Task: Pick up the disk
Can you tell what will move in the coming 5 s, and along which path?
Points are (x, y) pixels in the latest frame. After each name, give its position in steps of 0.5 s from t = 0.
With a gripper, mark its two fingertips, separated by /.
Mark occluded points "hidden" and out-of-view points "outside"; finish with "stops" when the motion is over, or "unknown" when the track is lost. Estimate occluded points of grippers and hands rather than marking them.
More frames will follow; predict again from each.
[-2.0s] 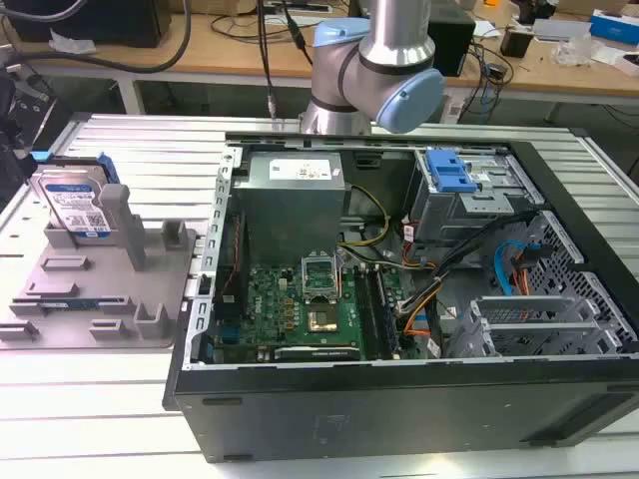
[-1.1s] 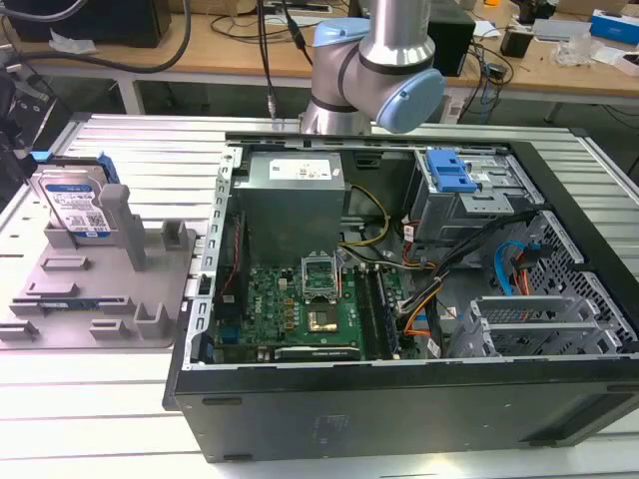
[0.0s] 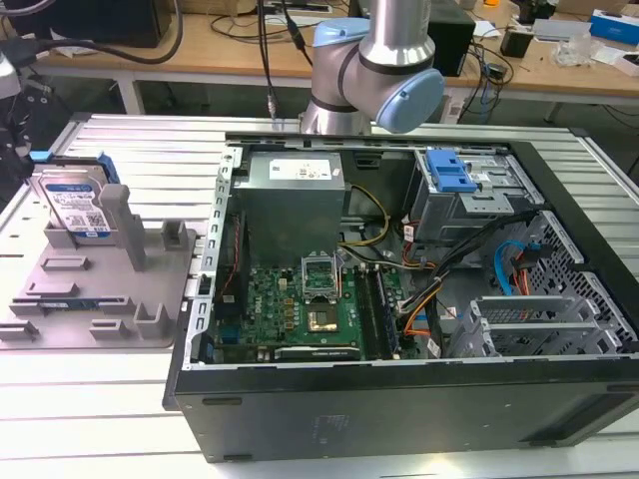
robot gripper: (28, 183)/(36, 168) (27, 181)/(42, 170) (26, 179)/(45, 170) (23, 179)/(46, 169) (21, 178)/(47, 168) (19, 177)/(46, 167) stops

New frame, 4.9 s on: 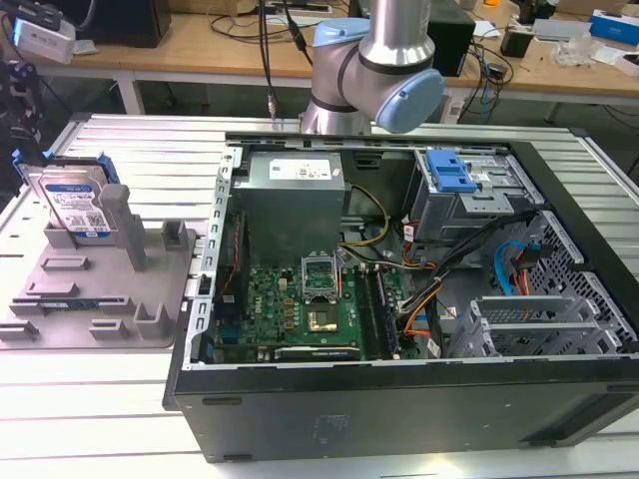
robot gripper: (14, 177)/(41, 166) (16, 175)/(44, 163) (17, 172)/(45, 158) (17, 167)/(44, 152) (17, 161)/(42, 146) (17, 155)/(41, 139) (18, 154)/(41, 138) (21, 157)/(42, 140) (23, 161)/(44, 143) (26, 165)/(46, 146) (28, 168)/(48, 149)

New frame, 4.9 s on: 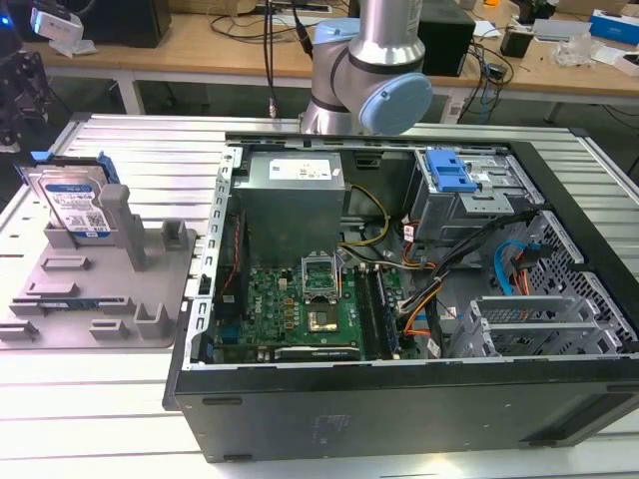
robot gripper: (28, 168)/(48, 149) (30, 171)/(50, 151) (33, 174)/(52, 154) (34, 177)/(53, 157) (36, 179)/(55, 159) (38, 181)/(56, 161) (40, 183)/(57, 163) (42, 184)/(59, 165) (45, 186)/(60, 167) (46, 187)/(58, 170) (47, 187)/(57, 173)

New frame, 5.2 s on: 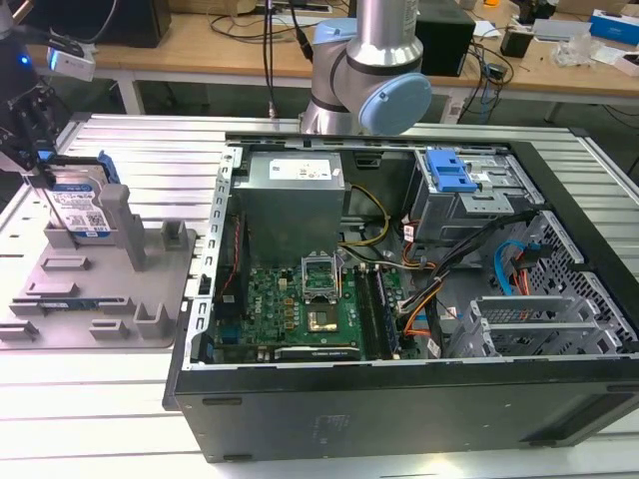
hard disk in blue caddy: (78, 202) (77, 200) (76, 198) (76, 197) (75, 195) (67, 178) (58, 158) (48, 138) (39, 118) (32, 104) (26, 92)

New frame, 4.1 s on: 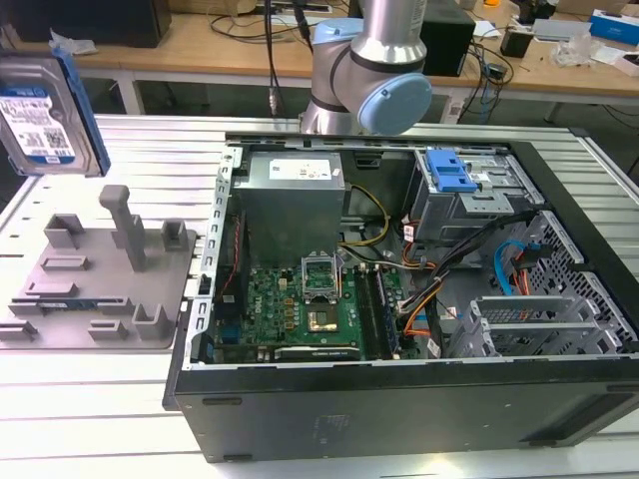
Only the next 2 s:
hard disk in blue caddy: (37, 114) (31, 102) (25, 90) (19, 78) (13, 66)

